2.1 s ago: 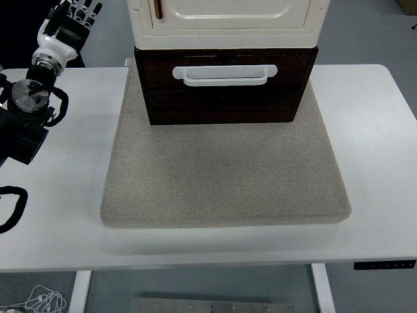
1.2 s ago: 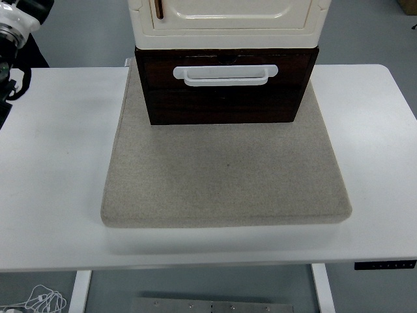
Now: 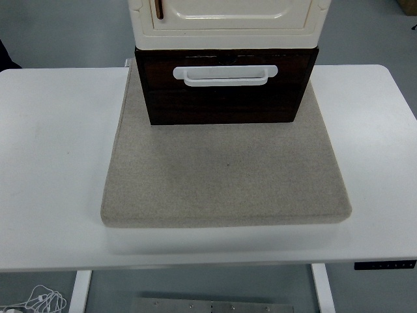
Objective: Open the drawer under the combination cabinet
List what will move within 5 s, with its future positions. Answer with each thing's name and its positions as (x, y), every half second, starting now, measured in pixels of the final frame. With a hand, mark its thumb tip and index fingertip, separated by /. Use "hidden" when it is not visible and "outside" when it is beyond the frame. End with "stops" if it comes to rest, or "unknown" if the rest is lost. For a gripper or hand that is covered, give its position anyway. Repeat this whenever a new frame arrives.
black and white robot hand: outside outside (229, 107)/(280, 61) (208, 110)/(246, 70) (214, 109)/(244, 67) (216, 108)/(240, 65) (218, 110)/(242, 68) (218, 112)/(241, 71) (221, 118)/(243, 77) (220, 120)/(244, 80) (218, 124)/(246, 86)

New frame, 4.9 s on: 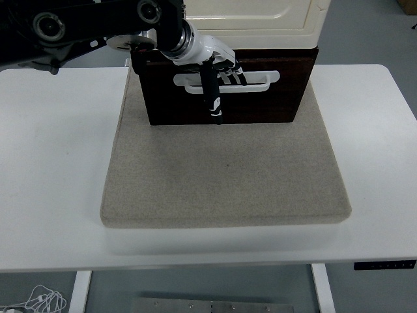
dark wooden drawer with white handle: (227, 77) (227, 80) (228, 83) (228, 85) (228, 88) stops
black and white robot hand: (219, 123)/(246, 85) (217, 126)/(247, 89) (214, 132)/(247, 96) (210, 137)/(247, 102) (207, 139)/(247, 106) (206, 141)/(247, 109) (206, 145)/(249, 113) (225, 134)/(272, 98) outside outside outside

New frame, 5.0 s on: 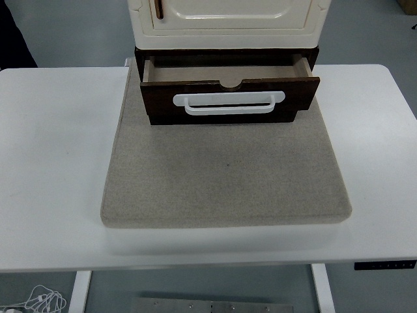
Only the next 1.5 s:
black and white robot hand: outside outside (44, 0)/(63, 0) (68, 5)/(82, 0)

